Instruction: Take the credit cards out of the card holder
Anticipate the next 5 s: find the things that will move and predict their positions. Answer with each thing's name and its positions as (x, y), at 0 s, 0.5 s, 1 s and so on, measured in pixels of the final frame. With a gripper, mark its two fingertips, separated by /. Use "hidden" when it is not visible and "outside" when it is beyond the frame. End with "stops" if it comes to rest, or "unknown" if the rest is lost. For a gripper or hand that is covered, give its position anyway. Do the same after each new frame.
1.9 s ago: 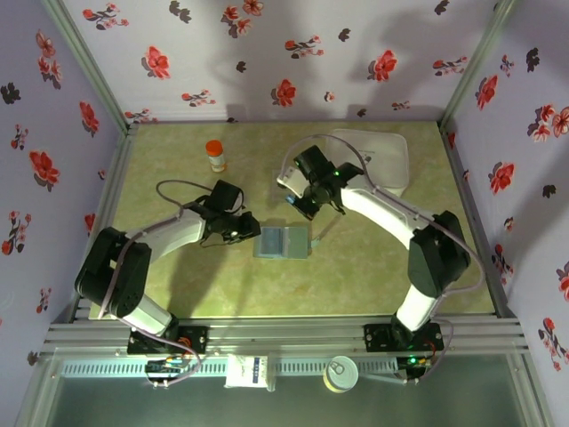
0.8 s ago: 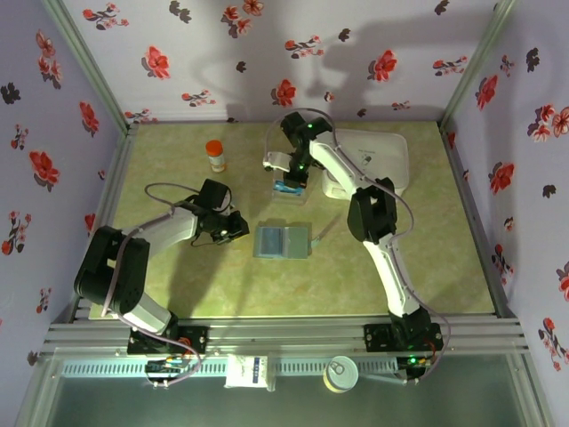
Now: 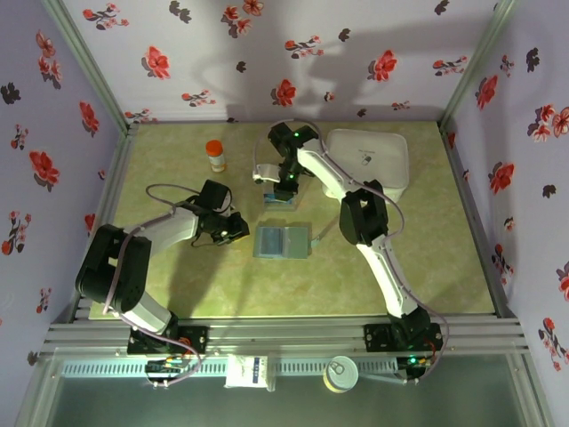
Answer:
robot's left gripper: (244, 235)/(247, 234) (245, 236)/(248, 234) (246, 236)/(248, 234) (247, 233)/(250, 232) (253, 236)/(254, 235) (256, 240)/(256, 240) (256, 241)/(256, 241) stops
robot's right gripper: (279, 199)/(280, 194) (280, 186)/(280, 182) (279, 188)/(279, 186) (277, 179)/(279, 174) (275, 205)/(280, 204) (269, 227)/(276, 229) (266, 236)/(273, 239) (269, 240)/(276, 243) (274, 242)/(280, 244) (277, 242)/(281, 243) (273, 239)/(277, 240)

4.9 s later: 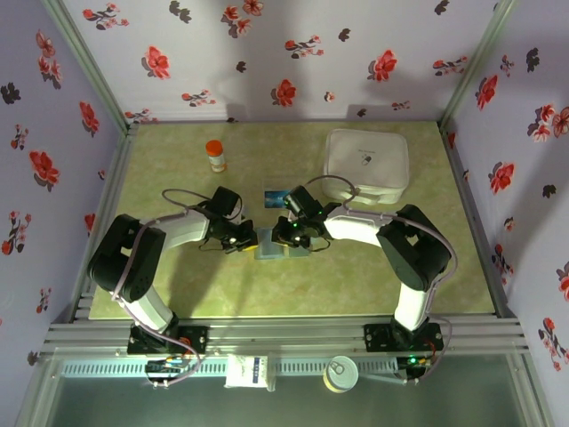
robot's left gripper: (257, 245)/(257, 245) (256, 246)/(256, 246) (255, 245)/(255, 245) (260, 236)/(261, 236) (263, 241)/(268, 239) (268, 241)/(271, 240) (269, 240)/(272, 238) (279, 230)/(284, 228) (290, 235)/(300, 231) (274, 230)/(283, 227) (262, 236)/(263, 235)
robot's right gripper: (275, 240)/(279, 241) (274, 242)/(278, 243) (280, 243)/(283, 245) (280, 243)/(283, 244) (280, 243)/(283, 244) (280, 243)/(282, 245) (278, 241)/(284, 243) (288, 226)/(294, 229) (298, 222)/(306, 225) (293, 230)/(299, 233) (279, 236)/(284, 238)

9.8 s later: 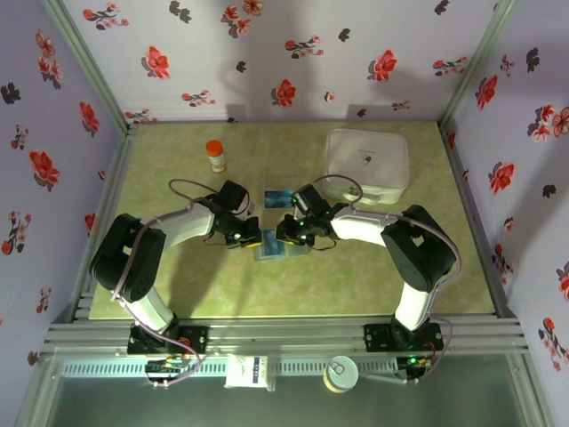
blue credit card 2: (273, 242) (273, 242) (273, 242) (273, 242) (277, 240) (282, 238) (286, 237) (284, 223) (283, 209) (281, 195) (280, 198)
robot's left gripper: (260, 242)/(260, 242) (263, 245)/(263, 245) (262, 244)/(262, 244) (262, 243)/(262, 243) (262, 243)/(262, 243) (262, 243)/(262, 243) (262, 242)/(262, 242) (252, 233)/(253, 232) (242, 238)/(244, 238) stops
robot's right gripper: (278, 237)/(283, 239) (280, 237)/(285, 239) (279, 239)/(284, 241) (278, 240)/(282, 242) (277, 239)/(280, 241) (286, 237)/(287, 237) (292, 233)/(293, 233) (298, 213)/(298, 213) (291, 193)/(291, 192) (281, 189)/(281, 189) (281, 192)/(281, 189)

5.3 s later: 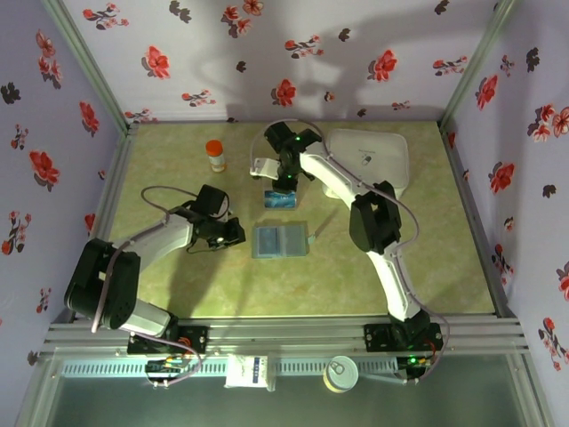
robot's left gripper: (241, 241)/(243, 240) (253, 238)/(254, 237) (256, 242)/(256, 242) (254, 244)/(254, 244) (254, 244)/(254, 244) (254, 244)/(254, 244) (253, 244)/(253, 244) (261, 235)/(264, 233) (264, 240)/(267, 238) (267, 238)/(270, 236) (287, 234)/(297, 229)
robot's right gripper: (280, 190)/(281, 185) (284, 190)/(288, 187) (278, 217)/(283, 218) (269, 232)/(275, 234) (267, 238)/(272, 240) (274, 241)/(279, 243) (275, 241)/(280, 243) (275, 242)/(279, 243) (276, 241)/(280, 243) (278, 234)/(283, 235) (303, 224)/(309, 226)

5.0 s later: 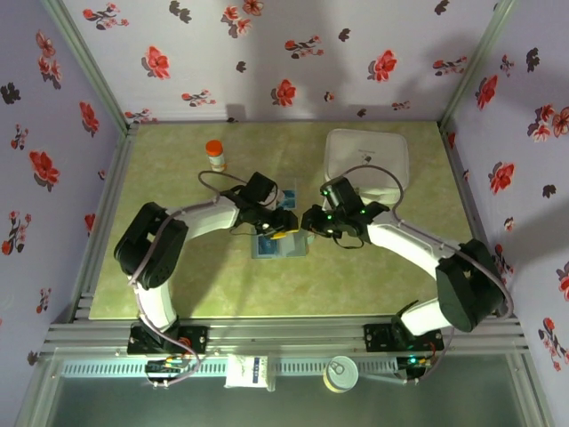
robot's left gripper: (287, 234)/(297, 230) (284, 232)/(296, 227) (253, 239)/(264, 234) (256, 241)/(258, 240) (256, 243)/(257, 243) (256, 243)/(257, 243) (256, 243)/(257, 243) (258, 236)/(259, 236) (265, 238)/(265, 238) stops
robot's right gripper: (304, 224)/(310, 226) (308, 226)/(314, 228) (282, 232)/(287, 233) (273, 233)/(277, 234) (272, 236)/(277, 237) (269, 237)/(274, 238) (273, 237)/(279, 238) (275, 233)/(281, 235) (277, 235)/(283, 237) stops

